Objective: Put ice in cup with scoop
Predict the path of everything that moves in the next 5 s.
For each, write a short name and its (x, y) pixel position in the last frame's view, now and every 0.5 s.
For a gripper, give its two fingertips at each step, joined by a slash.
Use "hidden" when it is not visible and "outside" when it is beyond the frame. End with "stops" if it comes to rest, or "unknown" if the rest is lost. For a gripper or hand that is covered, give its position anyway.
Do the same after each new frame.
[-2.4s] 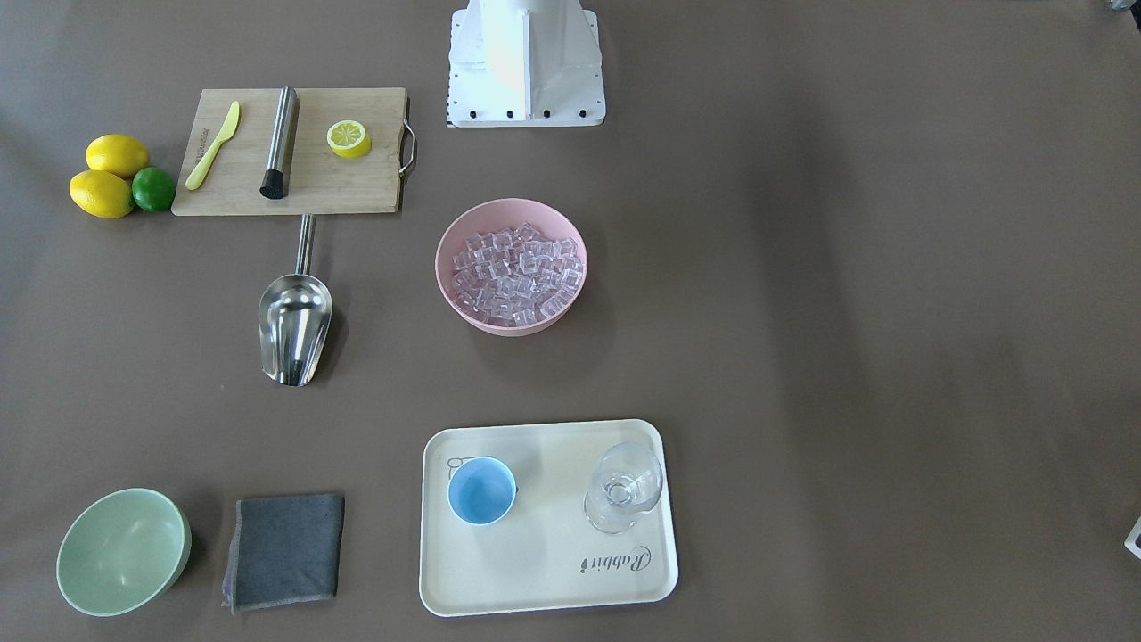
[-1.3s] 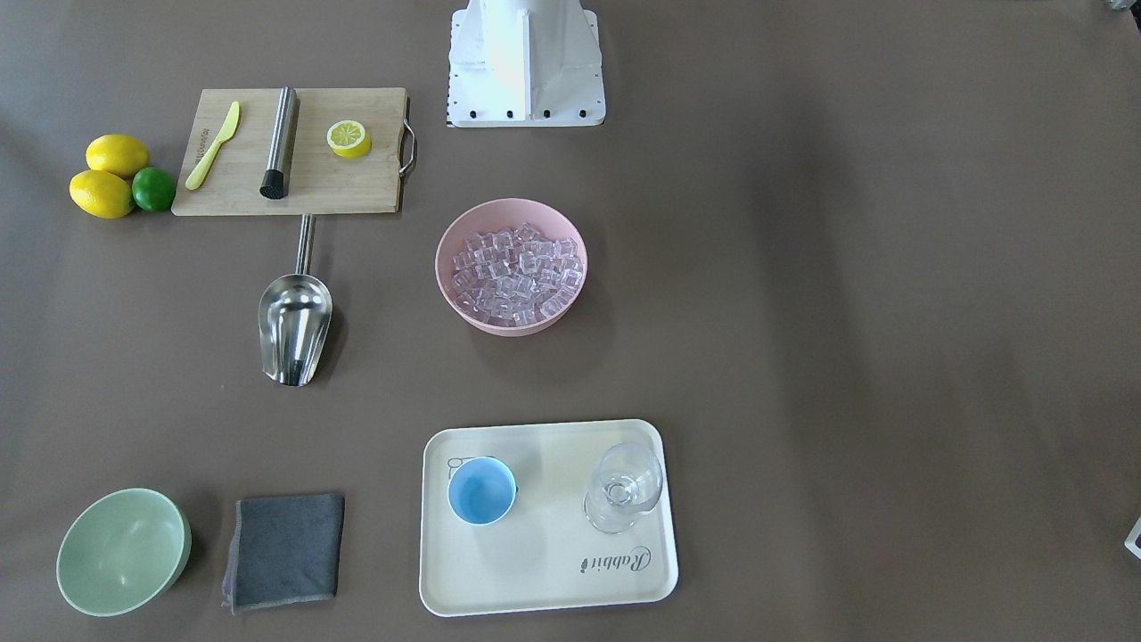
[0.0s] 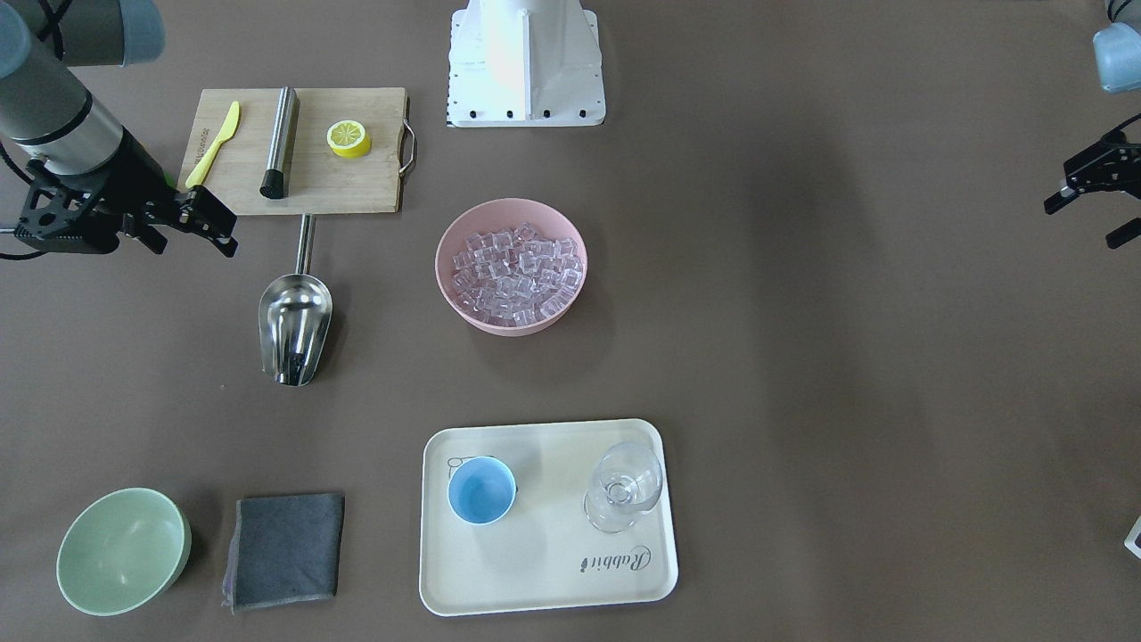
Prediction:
metal scoop: (296, 314) (296, 314) (296, 314) (296, 314) (296, 314) (295, 314) (295, 314) (294, 314) (275, 301) (256, 289) (272, 268)
robot's left gripper: (1113, 239)/(1055, 210) (981, 254)/(931, 206) (886, 272)/(844, 219) (838, 278)/(803, 222) (783, 282)/(756, 227) (734, 287)/(715, 236) (703, 306)/(687, 257) (658, 306)/(644, 258) (620, 309)/(605, 258) stops
robot's right gripper: (227, 251)/(162, 249) (284, 255)/(222, 249) (314, 250)/(254, 246) (327, 250)/(275, 248) (337, 243)/(286, 244) (334, 241)/(288, 242) (326, 243)/(294, 243) (315, 244)/(301, 245) (302, 214)/(288, 216) (253, 217)/(237, 220) (216, 221)/(200, 229)

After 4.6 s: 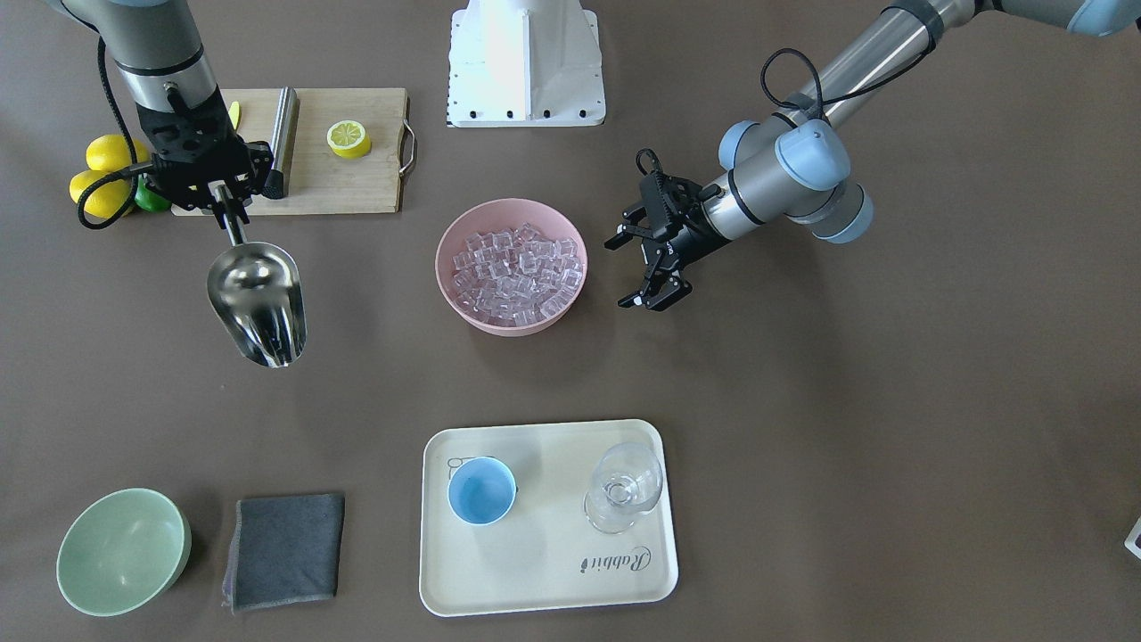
metal scoop: (253, 287) (274, 266) (307, 233) (341, 207) (367, 209) (392, 212) (407, 215) (415, 220) (428, 222) (441, 222) (448, 222)
robot's right gripper: (247, 220)/(230, 224) (217, 218)/(201, 226) (227, 197)/(217, 210) (250, 166)/(241, 180) (275, 152)/(267, 166) (307, 154)/(300, 168) (330, 171)/(322, 186) (338, 168)/(332, 182) (354, 171)/(347, 185) (367, 170)/(360, 184) (370, 172)/(364, 185)

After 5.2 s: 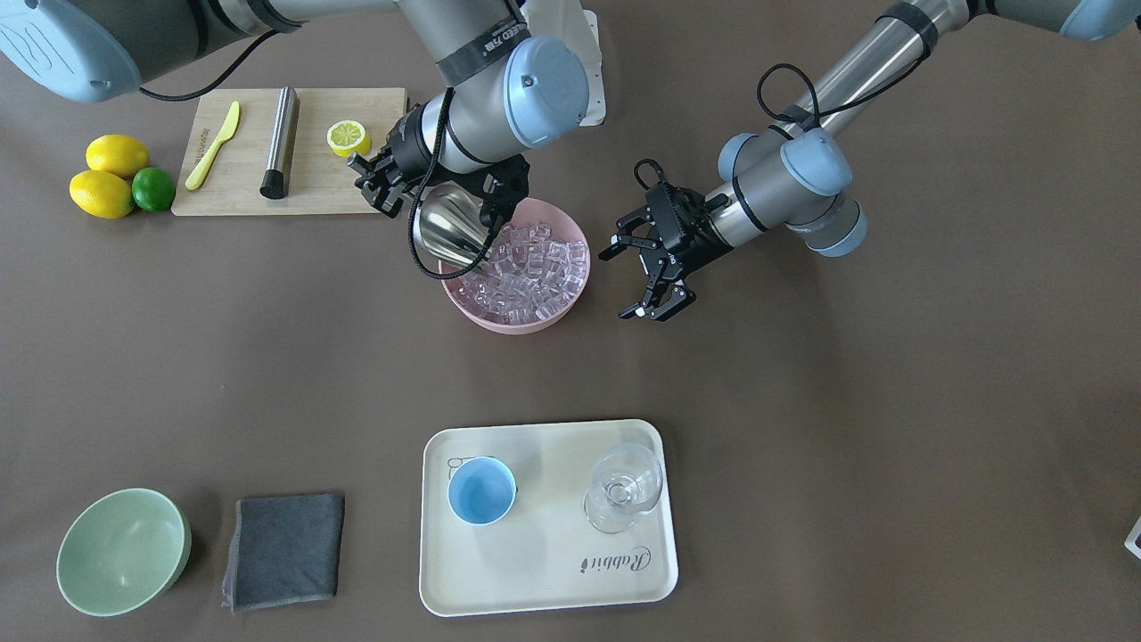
metal scoop: (449, 223) (457, 227) (464, 232) (470, 234) (475, 234) (481, 234) (486, 236) (492, 238) (497, 238) stops
pink bowl of ice: (515, 266) (515, 266) (515, 266) (517, 266) (520, 266) (523, 266) (528, 267) (532, 267) stops
clear ice cube: (506, 268) (508, 268) (511, 268) (515, 268) (520, 268) (525, 268) (531, 269) (537, 271) (541, 270) stops
robot's right gripper: (371, 172)/(365, 186) (380, 174)/(374, 187) (388, 184)/(382, 198) (394, 185)/(387, 199) (405, 185)/(399, 198) (403, 184)/(397, 197) (404, 192)/(398, 205) (416, 199)/(411, 212) (423, 204)/(417, 217) stops

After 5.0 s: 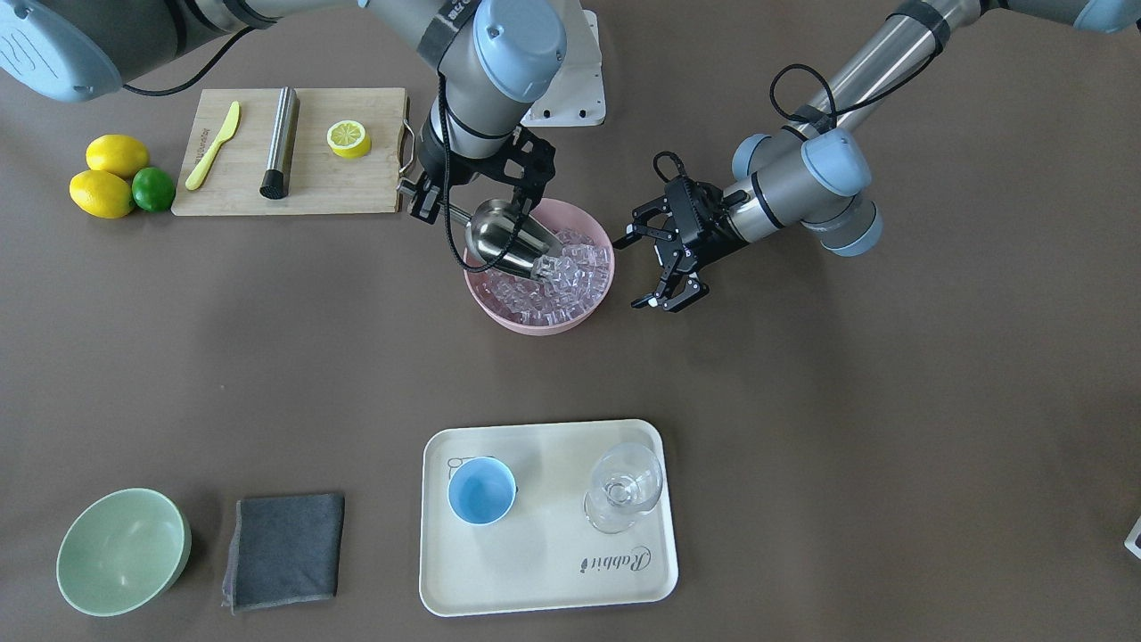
metal scoop: (505, 235) (510, 240) (516, 244) (518, 242) (519, 239) (522, 236) (524, 223) (525, 210) (512, 212) (449, 270) (385, 328)
clear ice cube: (547, 268) (555, 268) (562, 269) (563, 265) (563, 261) (568, 251) (569, 236) (569, 221) (551, 220) (471, 274) (392, 328)
robot's left gripper: (634, 310)/(617, 256) (635, 310)/(617, 256) (635, 310)/(617, 256) (635, 310)/(617, 256) (635, 310)/(617, 256) (636, 311)/(618, 257) (638, 309)/(621, 255) (639, 311)/(622, 256) (645, 311)/(628, 256) (660, 312)/(642, 257) (715, 273)/(693, 217)
robot's right gripper: (426, 198)/(421, 211) (437, 206)/(433, 219) (441, 216)/(437, 229) (433, 217)/(430, 229) (435, 224)/(432, 237) (437, 230)/(435, 243) (455, 207)/(454, 220) (464, 199)/(463, 212) (424, 221)/(421, 235) (339, 263)/(329, 277) (269, 280)/(255, 292)

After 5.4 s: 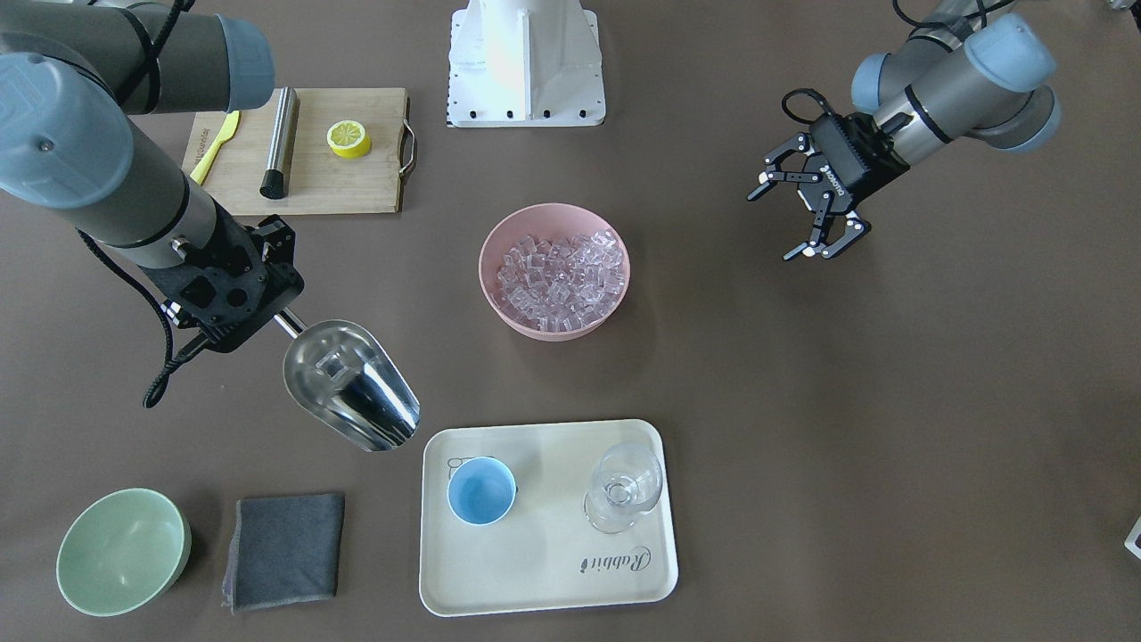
metal scoop: (339, 371) (371, 396) (401, 416) (415, 408) (429, 399) (408, 374) (344, 328) (280, 282) (231, 287) (187, 308) (213, 308)
clear ice cube: (333, 367) (369, 395) (403, 422) (437, 449) (470, 476) (488, 490) stops
robot's left gripper: (787, 262)/(754, 208) (905, 259)/(851, 215) (977, 245)/(913, 210) (1013, 235)/(945, 211) (1067, 216)/(1001, 210) outside/(1114, 211) outside outside stops
robot's right gripper: (283, 296)/(268, 308) (321, 337)/(306, 350) (341, 326)/(326, 338) (358, 317)/(344, 330) (357, 311)/(343, 324) (355, 306)/(342, 319) (339, 283)/(326, 296) (223, 190)/(208, 200) (207, 185)/(189, 189) (209, 228)/(193, 226) (272, 231)/(257, 231)

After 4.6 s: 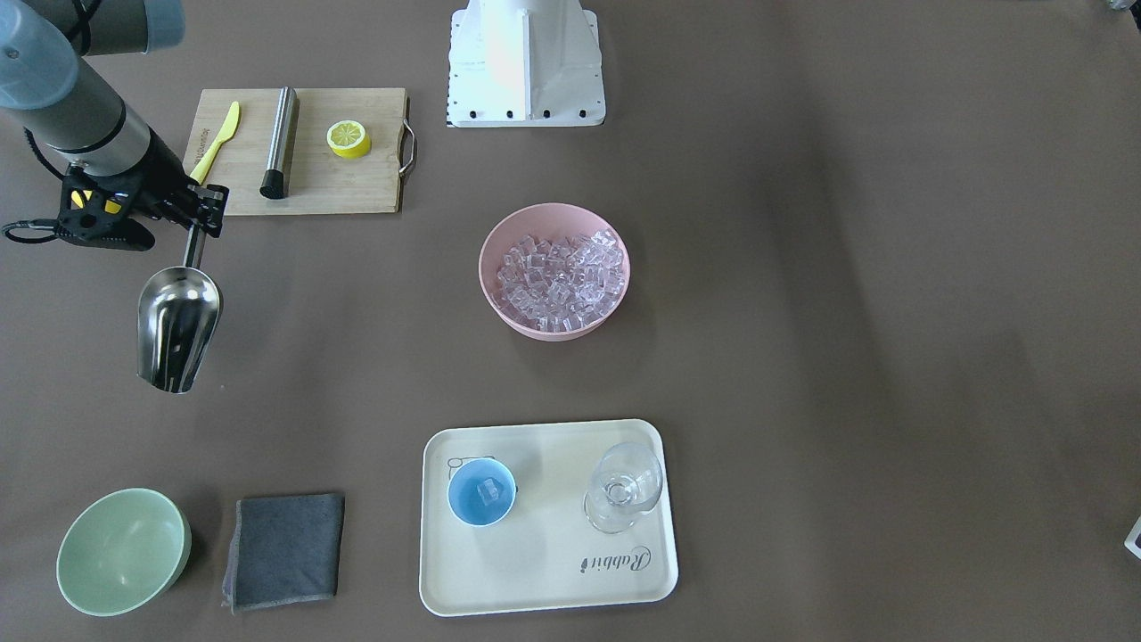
metal scoop: (182, 310) (217, 307) (253, 304) (268, 309) (269, 318) stops
robot's left gripper: outside outside outside outside outside outside outside outside outside outside outside/(1139, 202)
robot's right gripper: (217, 230)/(201, 228) (276, 230)/(261, 230) (286, 231)/(271, 231) (286, 242)/(272, 242) (288, 249)/(273, 249) (304, 248)/(262, 248) (311, 243)/(245, 245) (222, 245)/(152, 246) (37, 252)/outside outside outside

